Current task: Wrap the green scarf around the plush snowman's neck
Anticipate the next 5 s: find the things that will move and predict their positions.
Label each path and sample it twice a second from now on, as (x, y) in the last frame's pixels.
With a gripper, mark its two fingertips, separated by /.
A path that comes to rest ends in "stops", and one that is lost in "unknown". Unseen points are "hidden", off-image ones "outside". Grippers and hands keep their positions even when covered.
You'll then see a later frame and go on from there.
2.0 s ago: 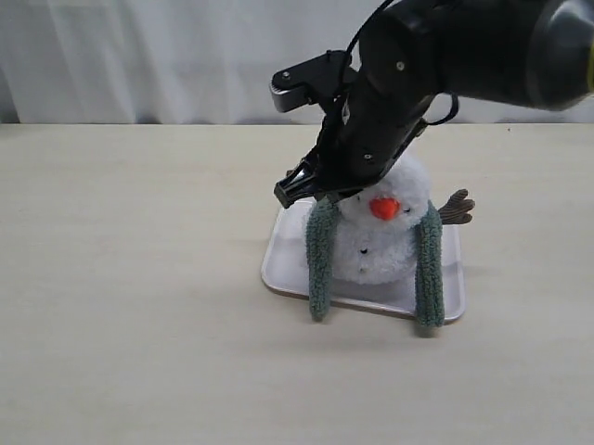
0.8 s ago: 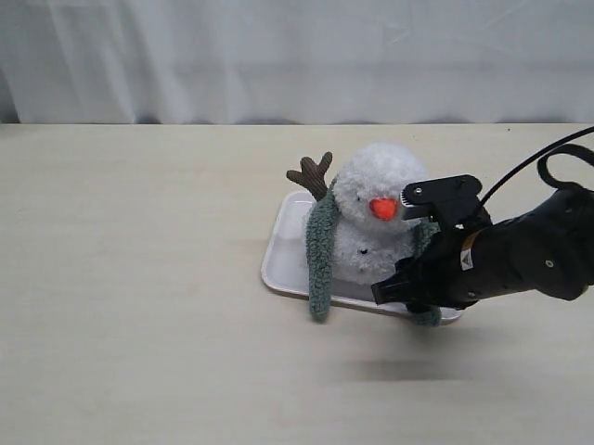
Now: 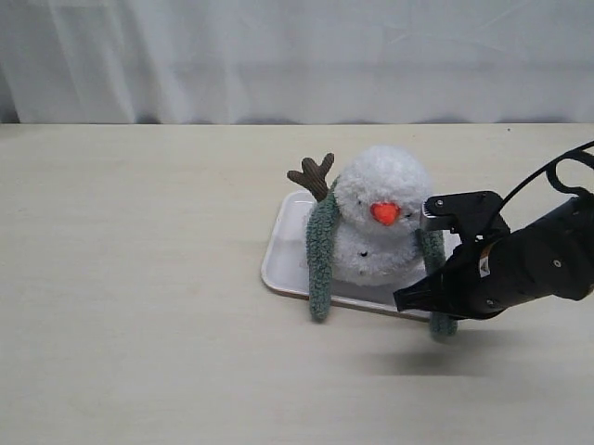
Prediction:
green scarf: (381, 257) (380, 252) (376, 253) (372, 253) (368, 254) stops
robot's right gripper: (436, 301)/(440, 301) (433, 291)/(437, 291) (379, 300)/(382, 300) (371, 322)/(395, 319) (333, 341)/(374, 335) (338, 302)/(362, 287) (441, 191)/(443, 187) outside outside stops

